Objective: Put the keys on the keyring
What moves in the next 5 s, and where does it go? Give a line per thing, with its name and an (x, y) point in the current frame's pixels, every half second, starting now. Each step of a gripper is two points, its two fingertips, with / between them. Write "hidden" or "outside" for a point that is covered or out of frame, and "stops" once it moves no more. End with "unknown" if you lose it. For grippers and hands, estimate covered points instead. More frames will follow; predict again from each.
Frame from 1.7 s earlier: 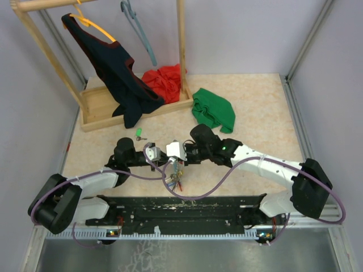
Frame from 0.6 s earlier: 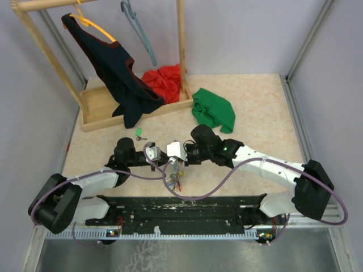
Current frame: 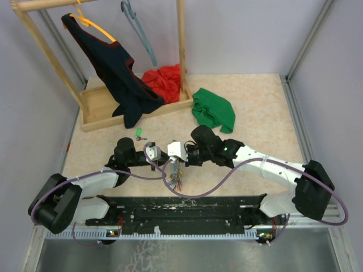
robot's left gripper: (176, 158)/(176, 158) (176, 159)/(176, 159) (176, 159)/(176, 159) (176, 159)/(176, 159) (176, 159)/(176, 159) (176, 159)/(176, 159) (176, 157)/(176, 157) (174, 154)/(174, 154) (172, 153)/(172, 153) (171, 149)/(172, 152) (173, 150)/(175, 158)
robot's right gripper: (183, 161)/(183, 160) (181, 158)/(181, 157) (181, 158)/(181, 157) (181, 159)/(181, 158) (180, 159)/(180, 158) (178, 159)/(178, 158) (178, 157)/(178, 157) (178, 155)/(178, 155) (177, 155)/(177, 154) (179, 154)/(179, 154) (180, 154)/(179, 154)

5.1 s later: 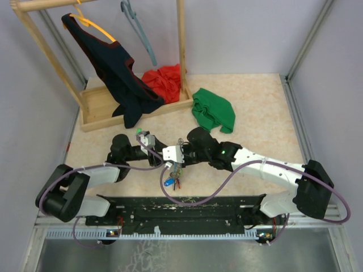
robot's left gripper: (174, 150)/(175, 157) (178, 153)/(178, 158) (179, 155)/(179, 155) (178, 154)/(178, 154) (177, 154)/(177, 154) (176, 150)/(177, 155) (178, 151)/(178, 156) (181, 155)/(181, 157) stops
robot's right gripper: (179, 154)/(179, 154) (179, 155)/(179, 155) (180, 155)/(180, 154) (184, 158)/(184, 157) (180, 157)/(180, 157) (181, 152)/(181, 152) (182, 154)/(182, 154) (182, 154)/(181, 154) (185, 155)/(185, 154) (186, 163)/(186, 163) (188, 161)/(189, 156)

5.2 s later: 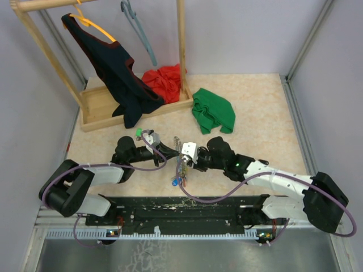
robot's left gripper: (179, 153)/(179, 153) (179, 153)/(179, 153) (179, 153)/(179, 153) (179, 153)/(179, 153) (178, 151)/(179, 156) (180, 151)/(181, 157) (183, 154)/(183, 156) (183, 152)/(183, 152) (182, 154)/(182, 154) (182, 153)/(182, 153) (184, 142)/(184, 142)
robot's right gripper: (187, 163)/(188, 157) (183, 159)/(185, 154) (182, 158)/(183, 155) (184, 157)/(184, 157) (186, 153)/(186, 152) (187, 154)/(187, 153) (186, 154)/(187, 153) (190, 153)/(190, 152) (191, 156)/(191, 156) (192, 156)/(194, 152) (203, 148)/(212, 141)

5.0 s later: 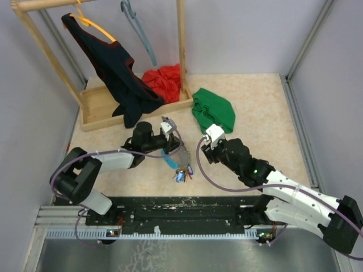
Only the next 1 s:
large keyring with blue handle and keys: (179, 159) (181, 152) (181, 151)
robot's left gripper: (183, 143)/(183, 143) (173, 131)/(179, 135) (144, 132)/(159, 136)
robot's right gripper: (202, 148)/(211, 140) (205, 152)/(217, 145) (213, 149)/(231, 144)

